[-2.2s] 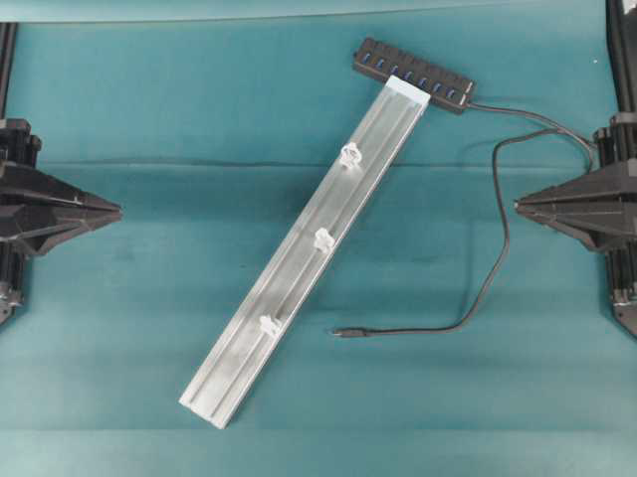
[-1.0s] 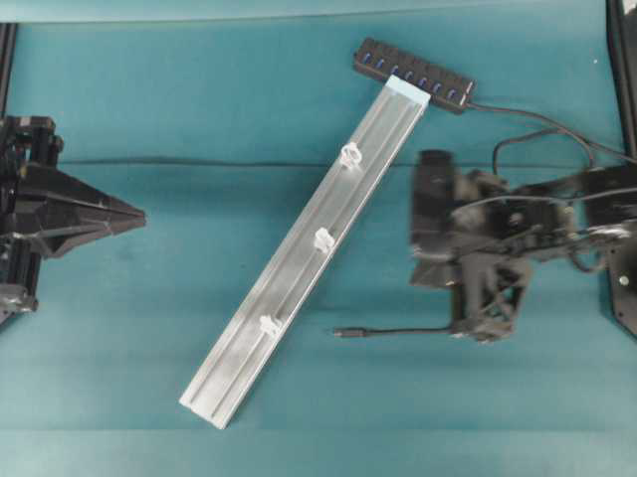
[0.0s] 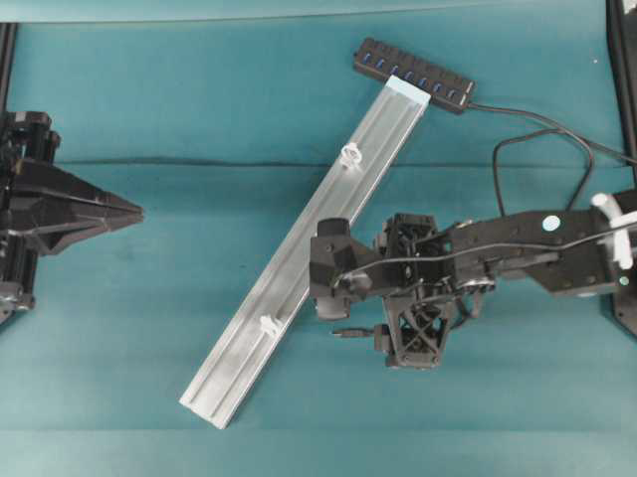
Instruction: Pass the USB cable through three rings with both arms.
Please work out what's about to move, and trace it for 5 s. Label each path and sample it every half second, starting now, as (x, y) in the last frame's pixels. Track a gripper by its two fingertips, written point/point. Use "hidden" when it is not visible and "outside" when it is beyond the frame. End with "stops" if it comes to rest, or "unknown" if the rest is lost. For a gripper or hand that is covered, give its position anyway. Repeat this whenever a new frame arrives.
black USB cable: (501, 207) (501, 207) (501, 207) (501, 207) (501, 207) (501, 210) (510, 206) (520, 187) (536, 149) (546, 114) (542, 99)
robot's left gripper: (132, 210)/(132, 210) (137, 212)/(137, 212) (143, 214)/(143, 214) (144, 214)/(144, 214) (144, 214)/(144, 214) (144, 214)/(144, 214) (144, 214)/(144, 214) (135, 198)/(135, 198) (134, 183)/(134, 183) (122, 167)/(122, 167) (116, 159)/(116, 159)
robot's right gripper: (378, 344)/(378, 279) (373, 355)/(372, 293) (381, 369)/(377, 311) (381, 367)/(378, 311) (381, 357)/(379, 322) (384, 345)/(384, 335) (391, 337)/(391, 328) (396, 286)/(394, 276) (428, 196)/(426, 185) (439, 116)/(436, 106) (420, 103)/(415, 94)

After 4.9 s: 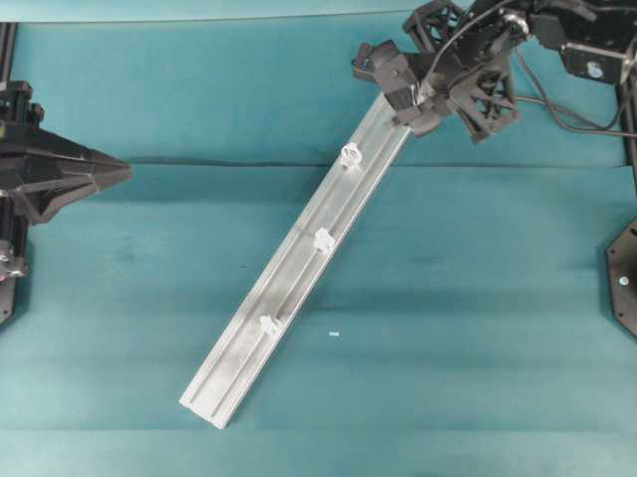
black USB cable: (542, 99) (542, 99) (542, 98) (539, 97) (537, 97) (534, 97) (529, 97) stops
robot's left gripper: (119, 164)/(119, 164) (147, 168)/(147, 168) (159, 162)/(159, 162) (161, 163)/(161, 163) (162, 164)/(162, 164) (166, 167)/(166, 167) (198, 176)/(198, 176) (250, 148)/(256, 166) (275, 131)/(302, 175) (304, 138)/(334, 177) (334, 127)/(366, 165)
robot's right gripper: (430, 107)/(425, 98) (419, 101)/(413, 93) (415, 114)/(409, 106) (404, 114)/(398, 107) (395, 119)/(388, 112) (381, 134)/(374, 127) (368, 146)/(361, 139) stops

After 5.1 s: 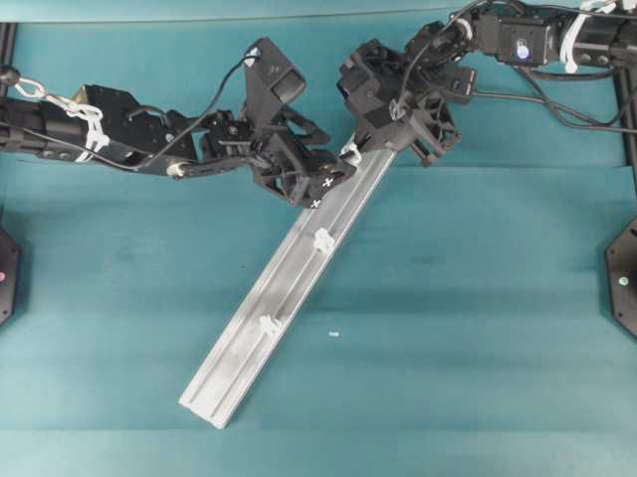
black USB cable: (527, 97) (527, 97) (527, 97) (527, 97) (527, 97) (518, 97) (506, 97) (499, 97) stops
robot's left gripper: (332, 129)/(364, 166) (329, 139)/(361, 175) (345, 159)/(353, 169) (347, 165)/(350, 168) (346, 166)/(349, 169) (322, 173)/(325, 177) (315, 179)/(317, 183) (312, 188)/(314, 191) stops
robot's right gripper: (365, 147)/(358, 140) (364, 147)/(358, 139) (366, 149)/(360, 142) (362, 152)/(356, 144) (368, 166)/(351, 139) (373, 172)/(359, 118) (353, 186)/(338, 129) (346, 194)/(325, 140) (335, 179)/(324, 159) (332, 177)/(328, 170) (336, 179)/(332, 173)

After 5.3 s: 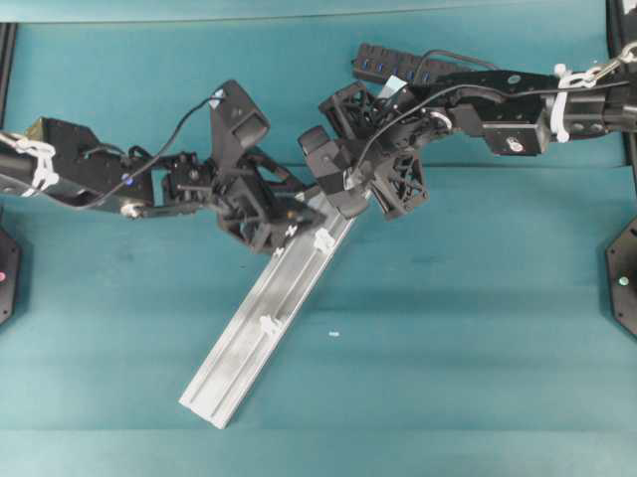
black USB cable: (498, 97) (496, 97) (490, 97) (481, 99) (471, 101) stops
robot's left gripper: (306, 177)/(333, 216) (262, 188)/(286, 234) (214, 201)/(230, 253) (203, 201)/(217, 254) (205, 202)/(220, 255) (232, 208)/(251, 259) (283, 208)/(306, 250) (295, 233)/(318, 272) (306, 226)/(331, 263) (312, 235)/(323, 251) (311, 237)/(321, 251)
robot's right gripper: (336, 180)/(332, 173) (353, 180)/(348, 174) (364, 194)/(359, 189) (354, 207)/(348, 202) (337, 229)/(331, 224) (334, 239)/(328, 233) (333, 237)/(328, 231) (334, 233)/(329, 228) stops

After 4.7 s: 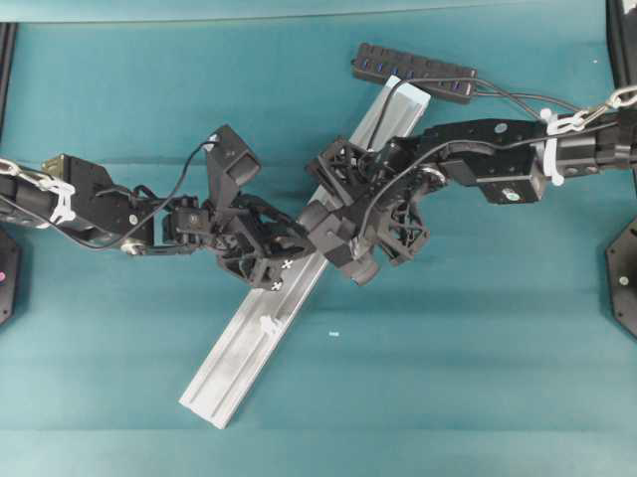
black USB cable: (466, 101) (466, 101) (466, 101) (466, 102) (465, 106) (462, 109) (458, 117) stops
robot's left gripper: (311, 237)/(321, 251) (312, 237)/(322, 250) (313, 237)/(323, 250) (320, 254)/(324, 259) (321, 254)/(324, 257) (307, 251)/(310, 255) (286, 266)/(289, 269) (287, 265)/(290, 269) (287, 265)/(290, 269) (288, 265)/(291, 268) (269, 253)/(296, 285)
robot's right gripper: (335, 231)/(329, 225) (335, 231)/(330, 226) (344, 240)/(325, 220) (355, 245)/(318, 203) (357, 243)/(320, 200) (355, 238)/(318, 195) (351, 248)/(313, 206) (328, 263)/(293, 218) (311, 258)/(302, 247) stops

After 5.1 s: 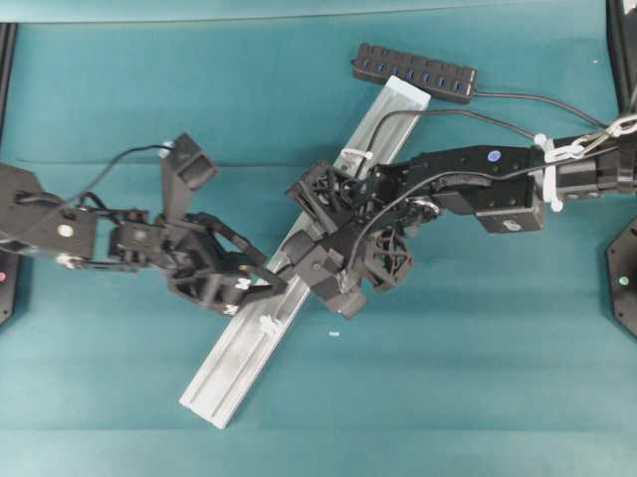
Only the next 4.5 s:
black USB cable: (458, 115) (457, 116) (456, 122) (453, 130) (447, 143) (443, 147) stops
robot's left gripper: (268, 252)/(293, 284) (219, 253)/(239, 297) (182, 251)/(196, 297) (179, 251)/(194, 297) (179, 252)/(193, 298) (175, 261)/(189, 308) (202, 280)/(211, 321) (241, 309)/(258, 350) (248, 317)/(264, 356) (255, 335)/(257, 341)
robot's right gripper: (312, 253)/(306, 246) (312, 254)/(306, 249) (312, 274)/(305, 269) (300, 281)/(293, 277) (291, 302)/(284, 298) (274, 316)/(267, 310) (276, 316)/(269, 311) (276, 313)/(269, 307) stops

